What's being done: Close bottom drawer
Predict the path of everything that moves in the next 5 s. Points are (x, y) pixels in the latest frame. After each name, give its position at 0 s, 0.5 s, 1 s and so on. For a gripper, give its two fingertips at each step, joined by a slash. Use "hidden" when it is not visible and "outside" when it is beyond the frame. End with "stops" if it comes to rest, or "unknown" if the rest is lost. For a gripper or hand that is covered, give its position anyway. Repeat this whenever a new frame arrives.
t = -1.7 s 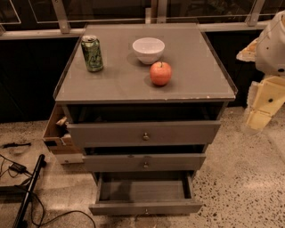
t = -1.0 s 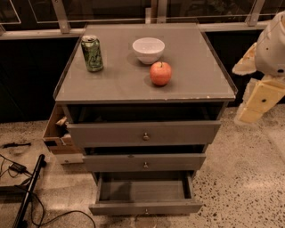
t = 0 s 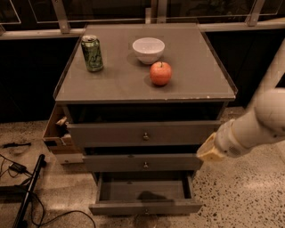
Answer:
robot gripper with yellow fingers: (197, 154)/(199, 158) (193, 159)/(195, 163) (195, 172)/(196, 175) (198, 185)/(199, 189) (200, 194)/(201, 197) (198, 196)/(199, 199) (195, 202)/(196, 205) (185, 216)/(186, 219) (181, 220)/(181, 224) (180, 220)/(180, 224) (177, 220)/(177, 223)

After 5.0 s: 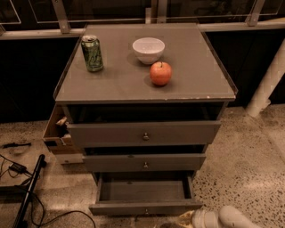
grey wooden drawer with knob: (146, 193) (146, 193) (146, 193) (146, 193) (146, 193) (146, 193) (146, 191) (146, 189) (145, 186) (145, 182) (145, 181)
robot gripper with yellow fingers: (177, 220)/(177, 223) (176, 219)/(177, 222) (175, 217)/(176, 220) (174, 214)/(174, 217) (173, 211)/(173, 214) (172, 209)/(172, 212) (171, 207)/(171, 210) (171, 204)/(171, 207) (169, 201)/(169, 204) (168, 197)/(168, 200) (167, 195)/(167, 199)

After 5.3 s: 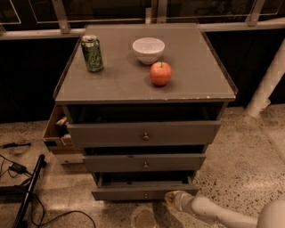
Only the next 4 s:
grey wooden drawer with knob: (145, 181) (145, 181) (145, 180) (145, 179) (145, 177) (145, 174) stops
robot gripper with yellow fingers: (166, 195)/(166, 198) (166, 195)/(166, 198) (165, 193)/(165, 196) (165, 191)/(164, 194) (164, 187)/(163, 190) (162, 184)/(161, 186) (161, 183)/(161, 185) (164, 189)/(164, 192) (170, 201)/(170, 204)

